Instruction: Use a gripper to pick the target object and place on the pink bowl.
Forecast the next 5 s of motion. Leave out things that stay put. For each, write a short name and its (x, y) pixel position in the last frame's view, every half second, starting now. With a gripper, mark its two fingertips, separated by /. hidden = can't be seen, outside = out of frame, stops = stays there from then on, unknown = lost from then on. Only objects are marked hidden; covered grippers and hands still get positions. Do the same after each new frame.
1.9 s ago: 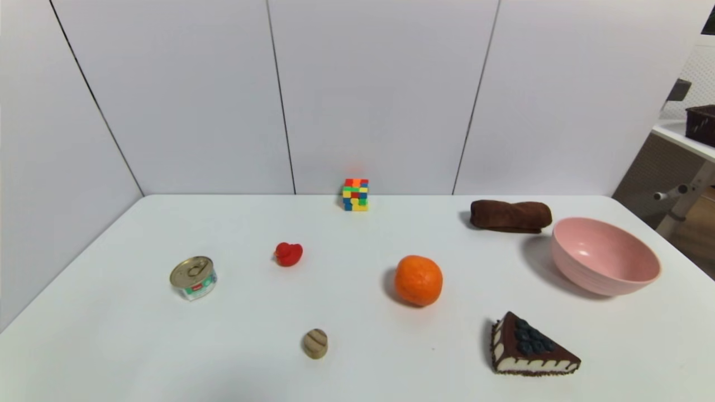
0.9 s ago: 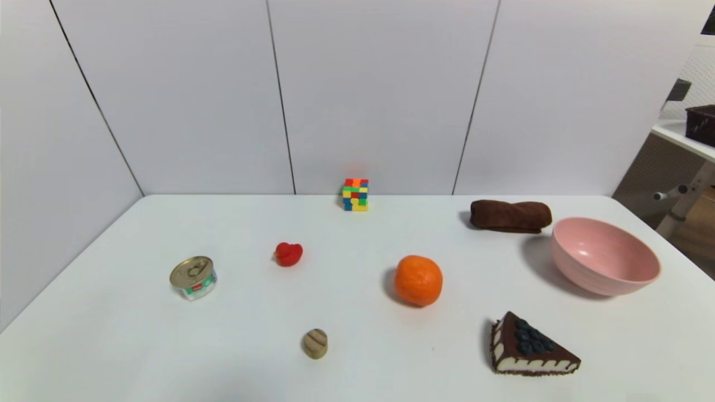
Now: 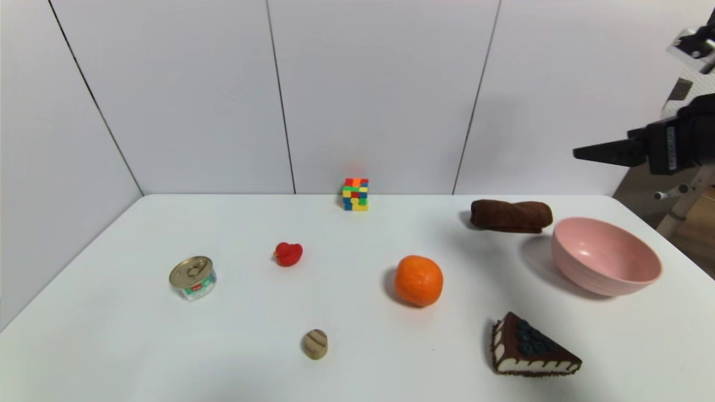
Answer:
robot's right gripper: (576, 155)/(632, 135) (512, 178)/(528, 143) (511, 227)/(507, 188) (503, 226)/(500, 187) (498, 231)/(496, 193) (492, 235)/(492, 200) (483, 232)/(486, 198) (484, 234)/(488, 200) (487, 233)/(492, 206) (490, 222)/(491, 216) (489, 212)/(490, 206)

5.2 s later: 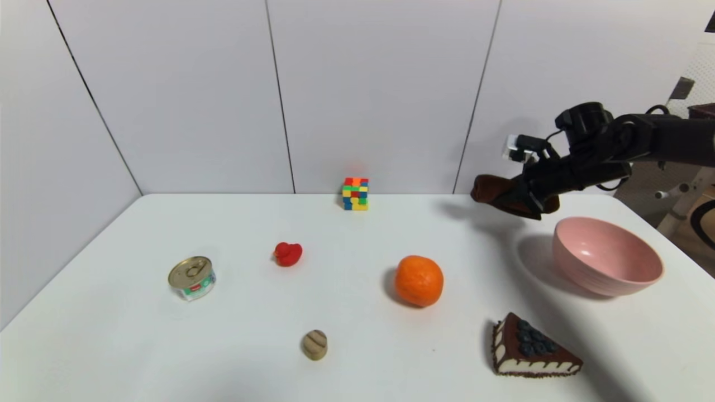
rolled brown towel: (515, 195) (538, 159) (583, 159) (604, 193) (602, 211) (595, 224) (588, 232) (583, 232) stops
robot's right gripper: (489, 200)/(491, 194) (505, 157)/(508, 151) (549, 157)/(554, 153) (570, 191)/(575, 188) (571, 213)/(576, 210) (562, 225)/(568, 222) (560, 228)/(578, 218) (594, 214)/(621, 199) (685, 220)/outside outside outside

